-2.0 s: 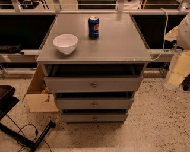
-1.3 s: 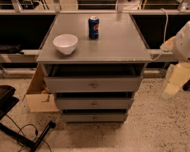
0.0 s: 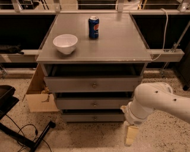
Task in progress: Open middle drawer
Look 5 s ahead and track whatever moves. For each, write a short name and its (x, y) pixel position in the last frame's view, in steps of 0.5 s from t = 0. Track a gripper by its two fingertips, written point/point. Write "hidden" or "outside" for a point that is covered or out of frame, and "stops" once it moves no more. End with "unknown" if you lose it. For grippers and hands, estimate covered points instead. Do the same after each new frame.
gray wooden drawer with knob: (94, 100) (94, 100) (94, 100) (94, 100) (94, 100) (94, 100) (94, 100) (94, 101) (94, 101) (94, 105) (94, 106)
robot gripper: (128, 145)/(121, 108) (125, 146)/(118, 111) (123, 145)/(118, 111) (118, 138)/(114, 108) (114, 130)/(110, 103) (110, 124)/(107, 98) (107, 118)/(105, 94) (104, 116)/(103, 96) (104, 112)/(104, 101) (105, 114)/(105, 104) (106, 115)/(105, 107)

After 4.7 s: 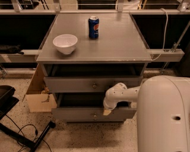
gray wooden drawer with knob: (94, 106) (94, 107) (94, 107) (94, 107) (94, 108) (94, 108) (94, 109) (94, 110) (94, 110) stops
robot gripper: (105, 115)/(105, 106) (106, 115)/(106, 108) (106, 115)/(106, 110) (107, 116)/(106, 112) (107, 118)/(107, 113) (108, 119)/(107, 114) (108, 120)/(107, 115) (108, 121)/(108, 115) (109, 123)/(108, 114) (110, 129)/(108, 110) (111, 134)/(108, 106)

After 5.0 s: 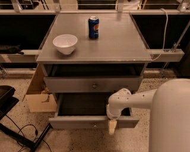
gray wooden drawer with knob: (94, 111) (94, 111) (94, 113) (94, 115) stops
robot gripper: (111, 134)/(108, 106) (111, 139)/(108, 112) (110, 143)/(109, 122) (110, 136)/(109, 127) (110, 134)/(110, 129) (110, 134)/(110, 129) (111, 134)/(110, 129) (111, 134)/(110, 129) (110, 135)/(110, 127) (110, 140)/(109, 123) (112, 150)/(109, 118)

